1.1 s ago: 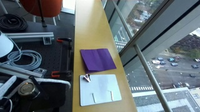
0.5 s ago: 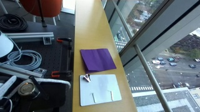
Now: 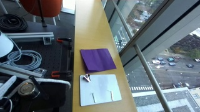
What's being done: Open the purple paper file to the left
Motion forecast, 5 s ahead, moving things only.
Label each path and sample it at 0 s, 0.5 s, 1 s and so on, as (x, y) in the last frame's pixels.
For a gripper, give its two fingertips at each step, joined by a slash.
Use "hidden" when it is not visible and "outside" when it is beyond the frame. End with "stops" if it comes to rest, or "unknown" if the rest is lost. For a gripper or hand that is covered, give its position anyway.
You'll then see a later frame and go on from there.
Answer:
gripper: outside (104, 4)/outside (111, 41)/(107, 26) (102, 59)/(99, 45) (94, 67)/(93, 54) (91, 73)/(89, 61) (92, 72)/(90, 61) (92, 74)/(90, 63) (90, 72)/(89, 66) (93, 66)/(93, 66) (98, 54)/(98, 54)

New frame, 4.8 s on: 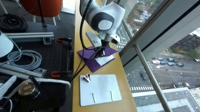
purple paper file: (97, 58) (105, 61) (116, 65) (107, 62) (105, 60) (104, 61) (103, 61) stops
gripper: (96, 58)/(96, 58) (105, 51)/(105, 51) (110, 46)/(110, 46) (95, 43)/(95, 43) (92, 40)/(92, 39) (94, 38)/(90, 36) (92, 39)/(87, 31) (94, 43)/(90, 33) (104, 34)/(99, 23) stops

